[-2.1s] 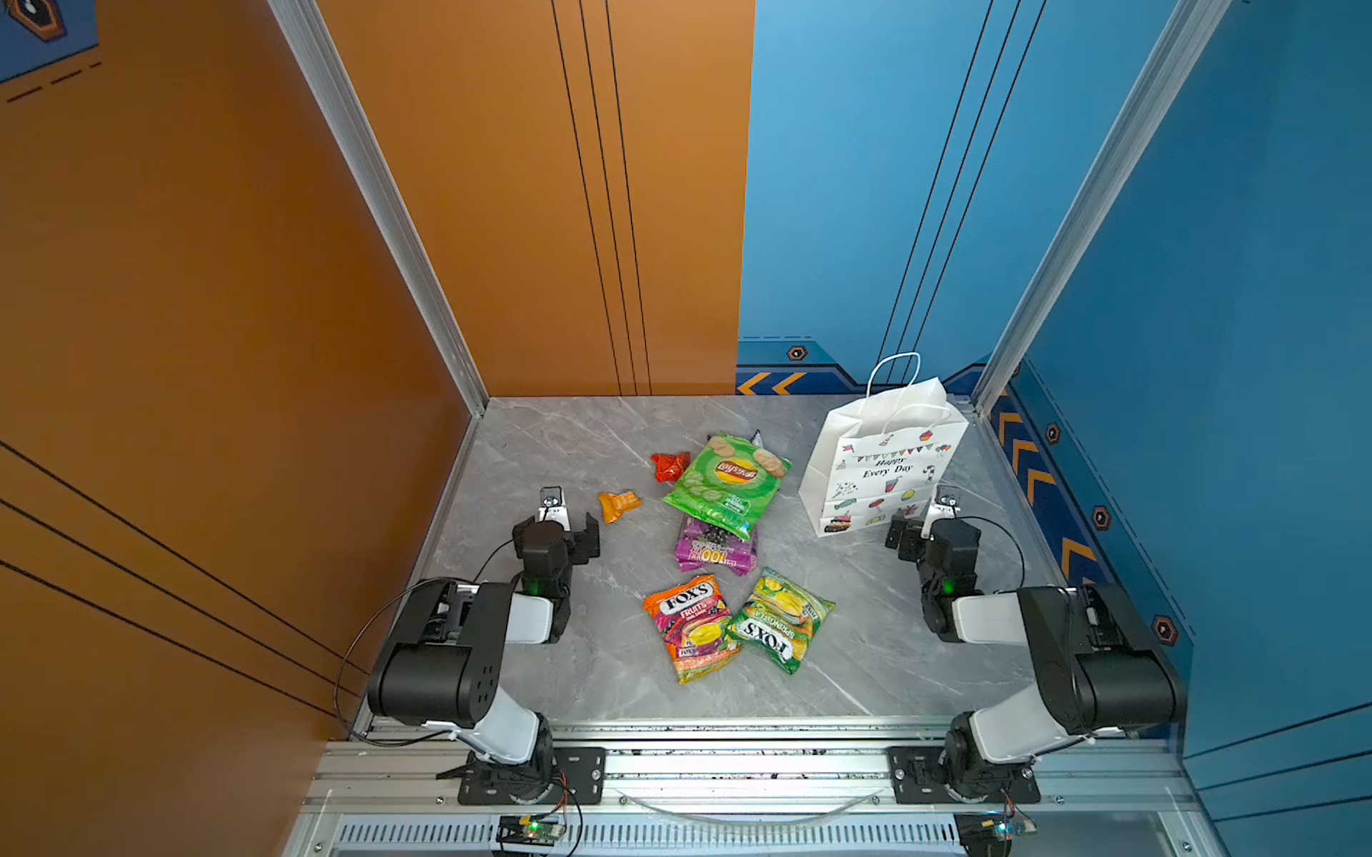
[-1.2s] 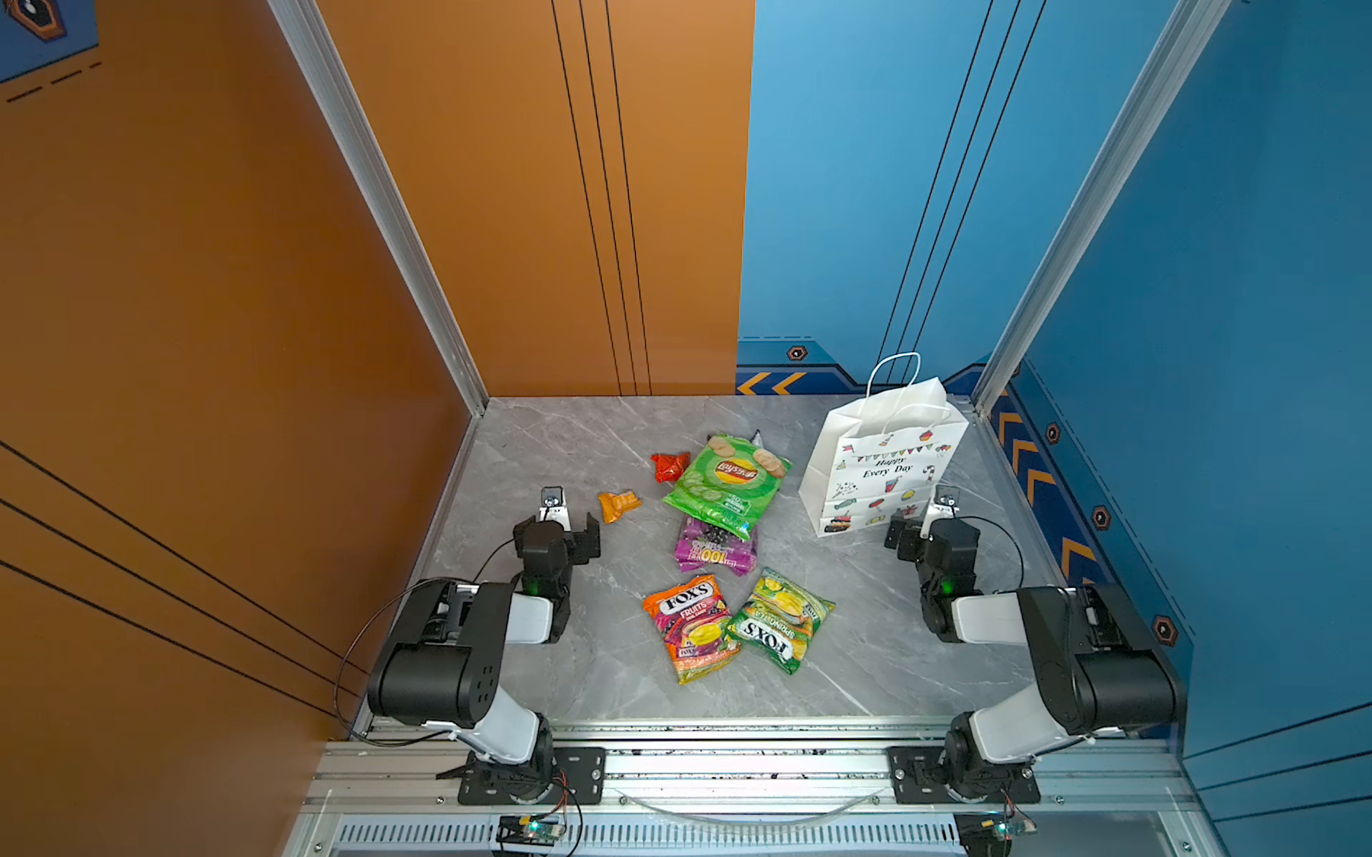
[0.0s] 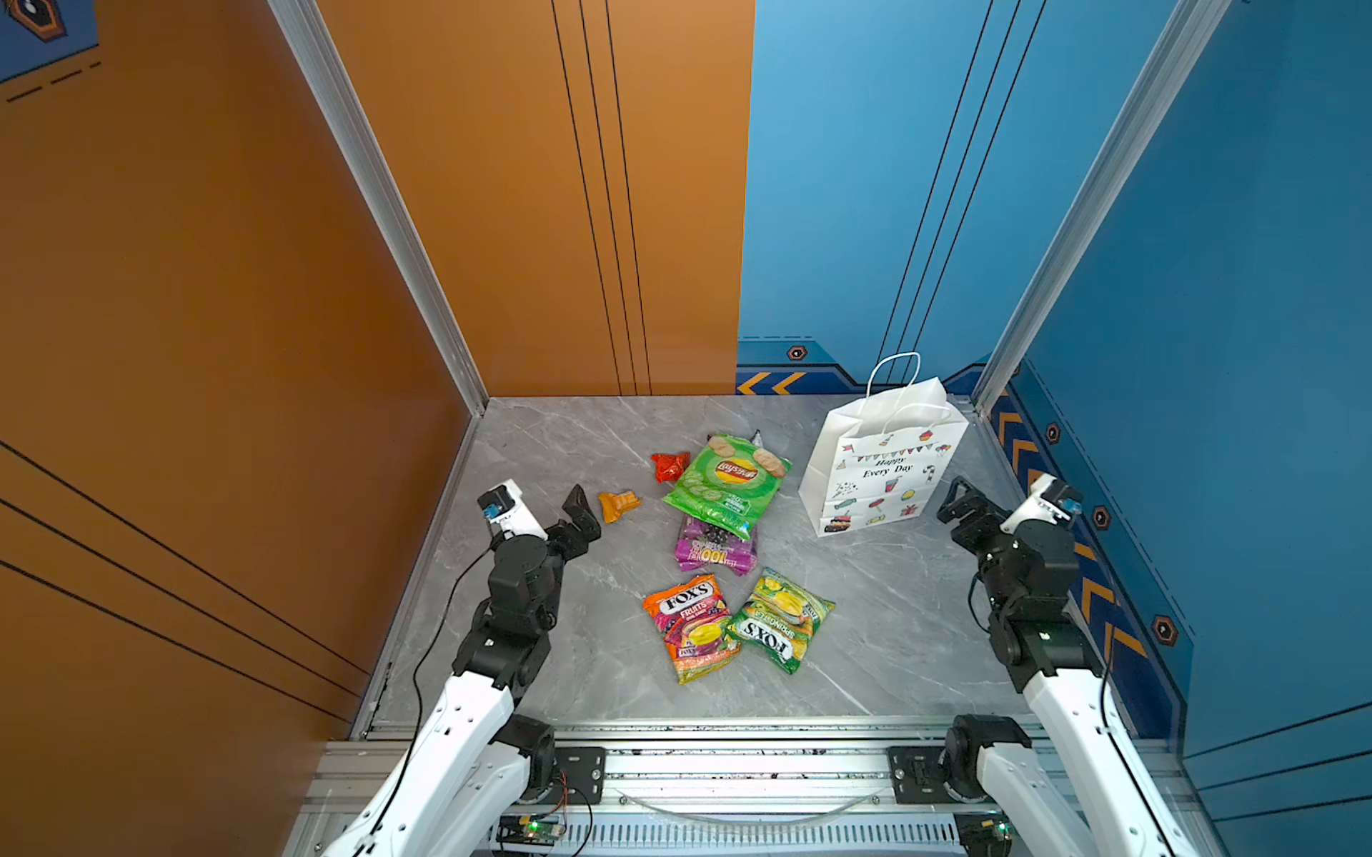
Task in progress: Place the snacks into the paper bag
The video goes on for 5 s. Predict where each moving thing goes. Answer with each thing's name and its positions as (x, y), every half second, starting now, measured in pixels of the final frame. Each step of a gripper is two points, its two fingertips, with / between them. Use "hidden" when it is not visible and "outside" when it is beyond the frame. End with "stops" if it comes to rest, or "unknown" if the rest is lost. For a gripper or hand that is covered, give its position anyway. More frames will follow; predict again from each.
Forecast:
white paper bag: (881, 458) (881, 458) (881, 458) (882, 459) (887, 461) (890, 462) (894, 461) (903, 462) (900, 477) (885, 501) (885, 497)
robot's left gripper: (529, 512)/(580, 489) (591, 539)/(641, 530) (607, 558)/(663, 567) (611, 564)/(667, 579) (611, 563)/(666, 578) (609, 564)/(665, 579) (609, 564)/(665, 579) (606, 563)/(662, 577) (595, 559)/(653, 565) (618, 549)/(663, 524) (654, 504)/(694, 479)
robot's right gripper: (956, 481)/(1003, 512) (910, 476)/(955, 504) (858, 423)/(913, 453) (887, 417)/(933, 451) (904, 426)/(939, 452) (914, 439)/(936, 454) (903, 442)/(925, 456) (930, 448)/(931, 448) (948, 472)/(949, 472) (929, 498)/(930, 498) (929, 494)/(930, 494)

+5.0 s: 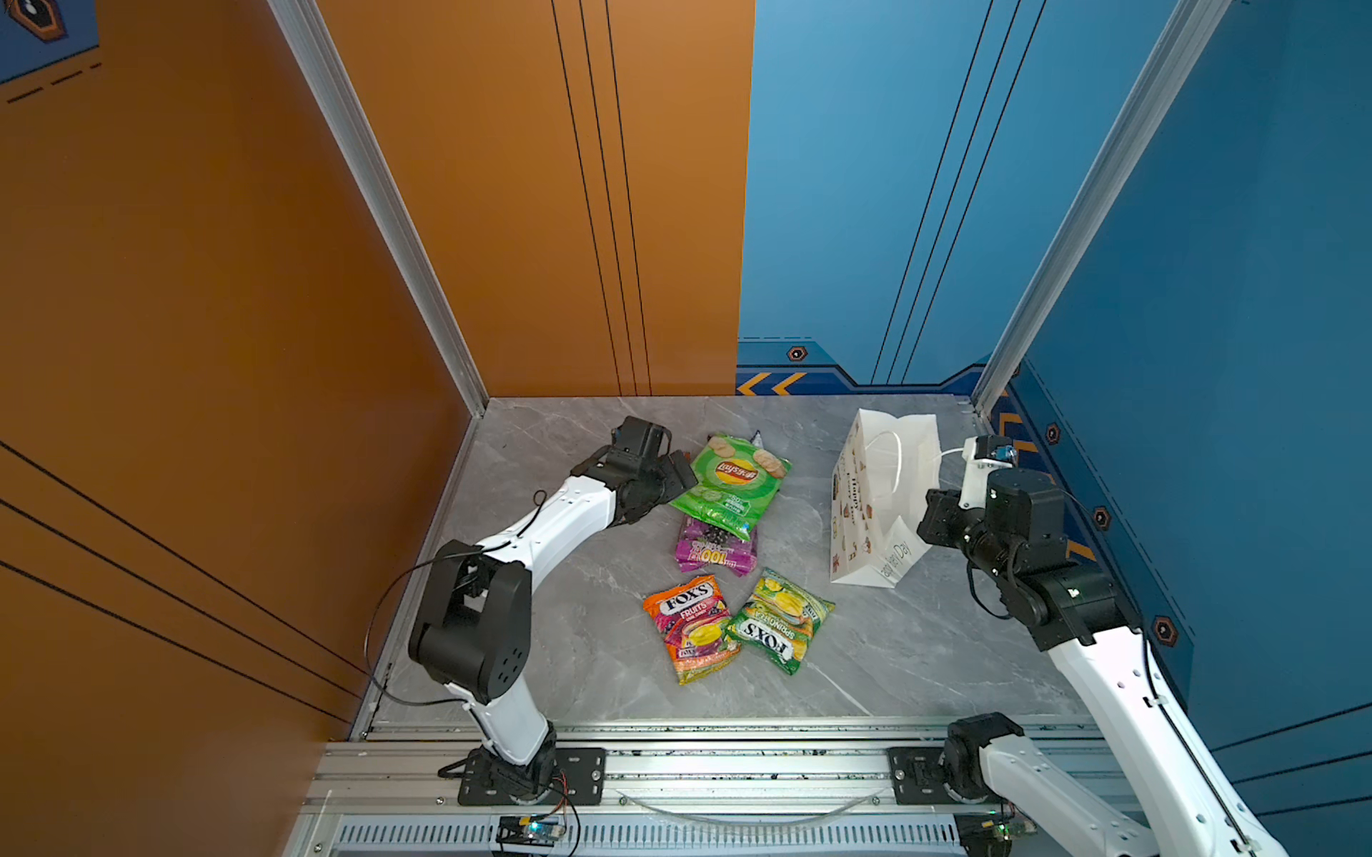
white paper bag: (885, 497) (881, 497) (876, 492) (869, 485) (873, 475) (880, 470) (853, 478) (832, 472) (821, 473) stops
green Lay's chip bag: (729, 484) (742, 482) (732, 469) (709, 451) (698, 424) (711, 391) (715, 377) (712, 377) (710, 372) (723, 376) (749, 412)
robot's left gripper: (650, 501)/(691, 475) (693, 508)/(712, 494) (702, 488)/(706, 485) (710, 450)/(711, 449) (686, 417)/(687, 417) (692, 381)/(693, 381) (698, 369)/(699, 369) (704, 367)/(704, 367) (682, 345)/(683, 345) (718, 352)/(719, 352) (746, 394)/(747, 394)
robot's right gripper: (930, 494)/(930, 494) (929, 493)/(930, 493) (927, 494)/(927, 494) (916, 486)/(917, 486) (909, 454)/(910, 454) (901, 439)/(903, 438) (844, 449)/(845, 448) (843, 441)/(844, 441) (831, 451)/(832, 450) stops

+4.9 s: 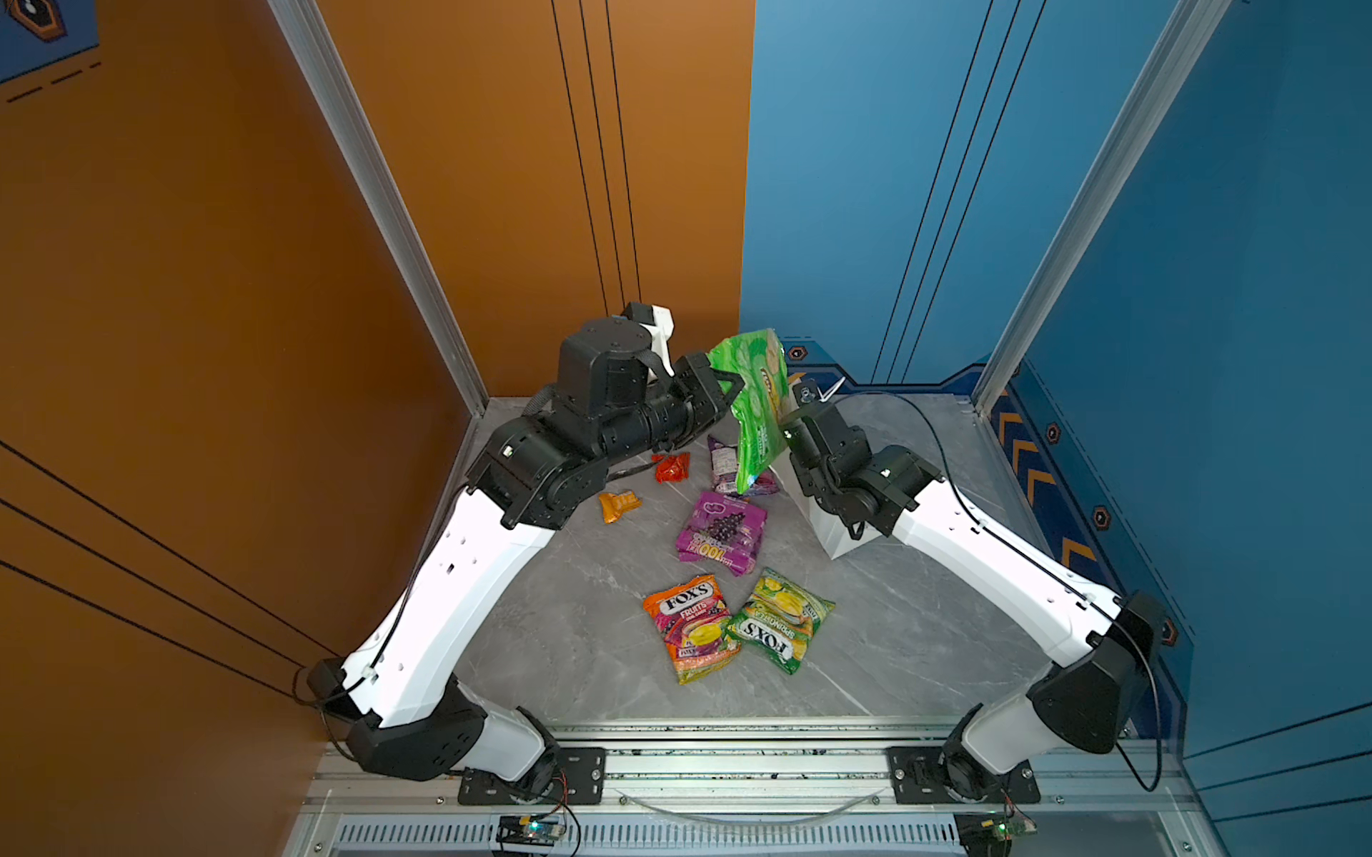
white paper bag: (821, 467) (815, 458) (816, 457) (813, 459) (805, 463) (797, 466) (795, 470) (792, 474) (841, 482) (880, 492) (878, 501)
green Lay's chip bag: (752, 403) (740, 443) (741, 456) (771, 475) (765, 469) (764, 467) (757, 472) (770, 480) (825, 469) (880, 466) (870, 480)
robot's left gripper: (741, 382)/(742, 381) (725, 425)/(726, 424) (716, 440)/(717, 439) (760, 455)/(761, 454) (750, 441)/(751, 441) (750, 442)/(751, 442) (738, 439)/(739, 438) (724, 441)/(734, 438) (711, 423)/(750, 417) (631, 457)/(672, 440) (677, 559)/(713, 534)
robot's right gripper: (829, 445)/(830, 444) (835, 441)/(836, 440) (835, 444)/(836, 444) (838, 446)/(839, 446) (824, 455)/(825, 455) (807, 466)/(808, 465) (798, 471)/(799, 471) (802, 470)/(803, 469) (866, 461)/(867, 461) (913, 474)/(914, 475) (918, 488)/(918, 488)

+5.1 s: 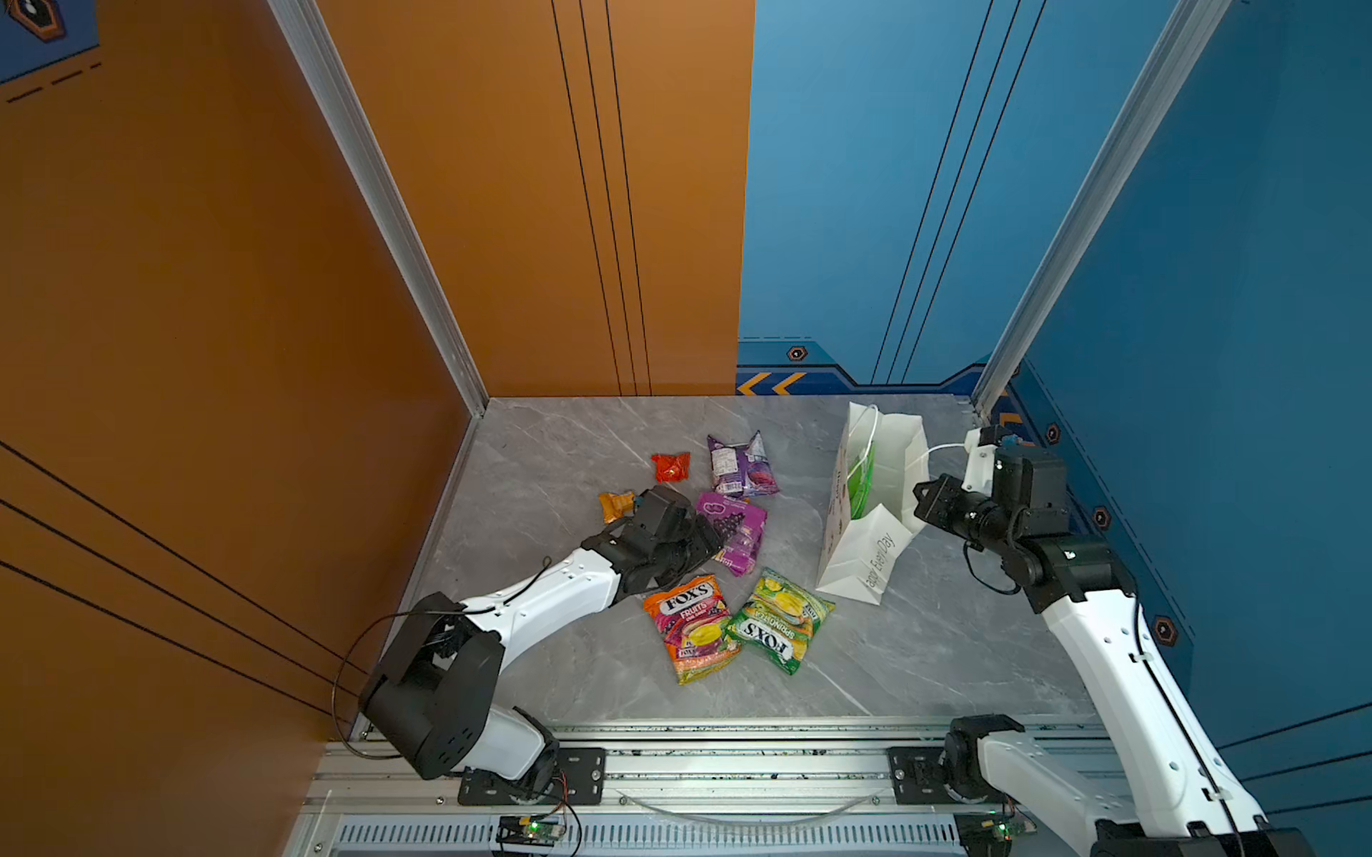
white paper bag: (875, 503) (875, 506) (872, 508) (872, 508) (848, 506) (843, 497) (832, 495) (822, 490) (807, 488) stops
green Lay's chip bag: (862, 484) (866, 482) (868, 482) (857, 484) (840, 481) (810, 508) (800, 508) (788, 501) (775, 498) stops
magenta grape candy pouch: (725, 531) (727, 531) (729, 529) (710, 523) (697, 505) (692, 473) (674, 453) (670, 410) (692, 387) (729, 387) (759, 403)
robot's left gripper: (690, 564)/(723, 538) (717, 563)/(734, 543) (722, 547)/(725, 543) (705, 528)/(707, 527) (688, 519)/(690, 518) (679, 482)/(680, 482) (663, 464)/(664, 463) (648, 412)/(650, 412) (675, 390)/(676, 390) (716, 395)/(717, 394) (745, 413)/(746, 413)
robot's right gripper: (917, 488)/(918, 489) (914, 493)/(915, 493) (913, 495)/(914, 495) (910, 494)/(911, 494) (871, 487)/(872, 487) (867, 461)/(868, 461) (859, 457)/(860, 457) (842, 454)/(843, 454) (823, 449)/(824, 448) stops

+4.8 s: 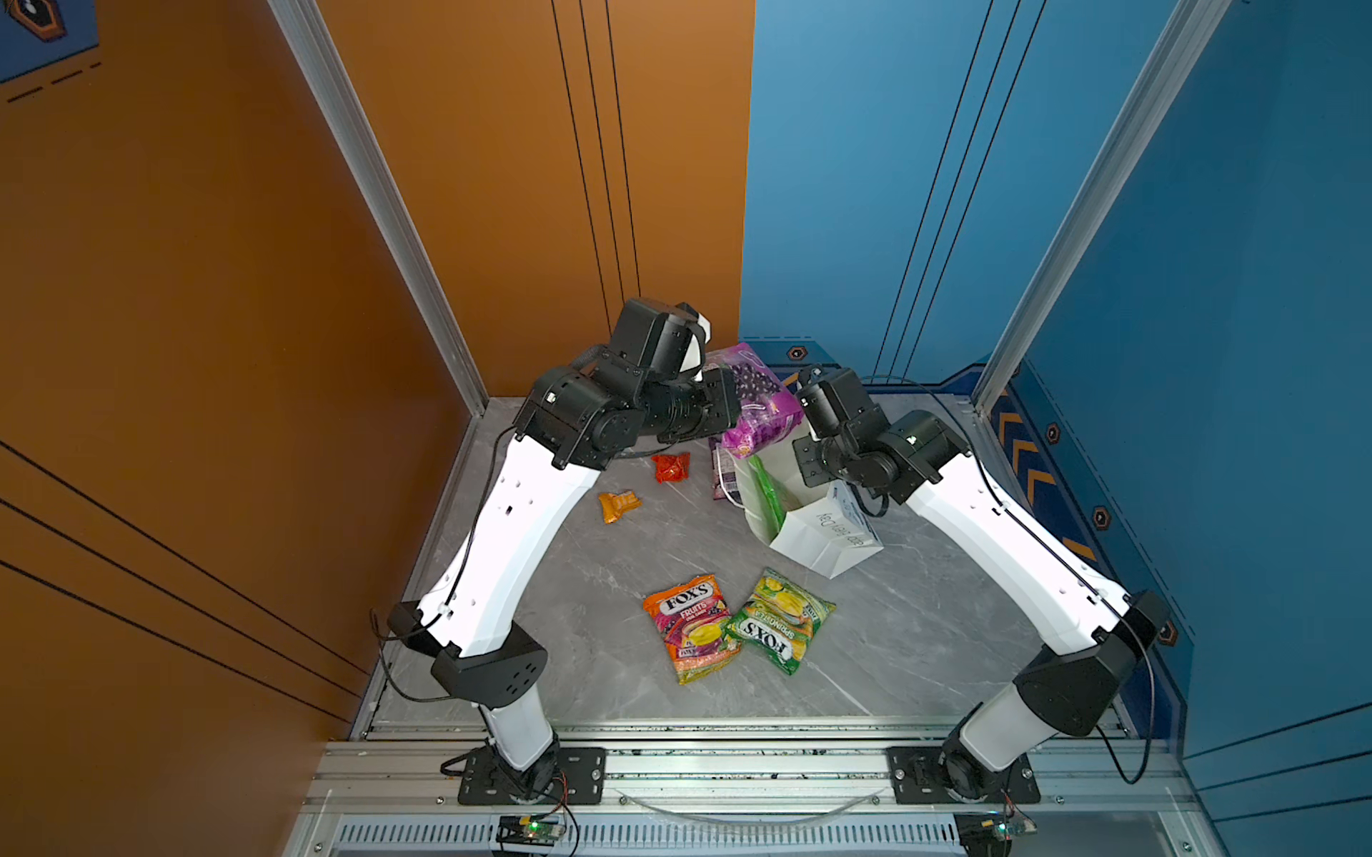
white paper bag: (806, 486) (804, 488) (801, 491) (798, 495) (799, 495) (802, 493) (796, 493) (792, 495) (794, 503) (844, 499) (871, 501)
green Lay's chip bag: (770, 497) (769, 501) (767, 506) (766, 511) (765, 514) (760, 507) (753, 504) (749, 507) (758, 520) (812, 486) (839, 483)
magenta grape candy pouch: (752, 399) (763, 416) (770, 435) (777, 454) (782, 466) (782, 474) (781, 477) (780, 489) (807, 514) (848, 510) (866, 510)
robot's left gripper: (739, 408)/(740, 408) (750, 434)/(751, 434) (761, 461)/(762, 461) (772, 461)/(773, 462) (775, 469)/(776, 469) (779, 476)/(780, 476) (783, 483)/(784, 484) (783, 483)/(788, 484) (773, 468)/(793, 471) (724, 431)/(765, 436) (611, 476)/(662, 471)
robot's right gripper: (819, 447)/(819, 447) (820, 447)/(821, 447) (822, 444)/(822, 444) (815, 452)/(816, 452) (813, 458)/(813, 458) (811, 460)/(812, 460) (807, 462)/(808, 461) (806, 464)/(807, 464) (823, 464)/(824, 464) (885, 469)/(886, 469) (927, 480)/(928, 480)

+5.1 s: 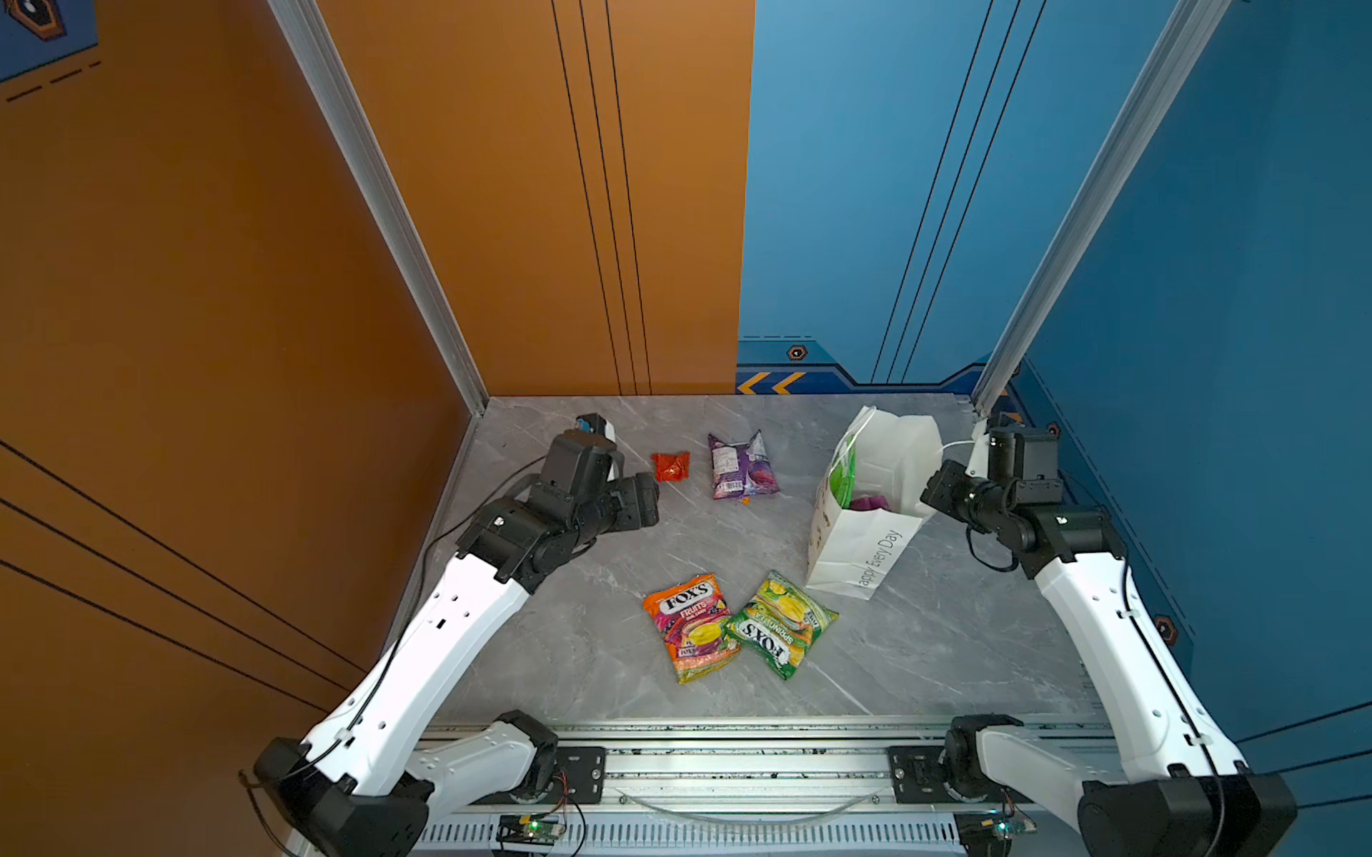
white paper bag: (875, 501) (877, 501) (877, 501) (877, 501) (876, 501) (873, 499) (869, 497) (866, 497) (864, 497) (850, 495) (827, 495)
green Lay's chip bag: (843, 482) (847, 476) (847, 476) (847, 476) (846, 475) (845, 474) (845, 473) (845, 473) (842, 473) (828, 472) (806, 476)
orange Fox's candy bag: (692, 628) (692, 628) (692, 628) (692, 628) (668, 620) (662, 616) (660, 613) (667, 611) (660, 601) (639, 584) (624, 563)
robot's left gripper: (607, 496)/(658, 490) (632, 564)/(682, 571) (677, 570)/(723, 592) (654, 584)/(700, 605) (590, 592)/(641, 588) (603, 604)/(649, 585) (616, 620)/(646, 604) (641, 614)/(644, 612) (634, 598)/(637, 597) (618, 573)/(622, 572) (609, 544)/(612, 543)
robot's right gripper: (931, 482)/(931, 483) (931, 486)/(931, 486) (931, 486)/(932, 486) (930, 486)/(931, 486) (930, 486)/(930, 486) (923, 484)/(924, 484) (920, 484)/(921, 484) (915, 484)/(916, 484) (914, 483)/(914, 483) (893, 475)/(894, 475) (867, 475)/(868, 475)

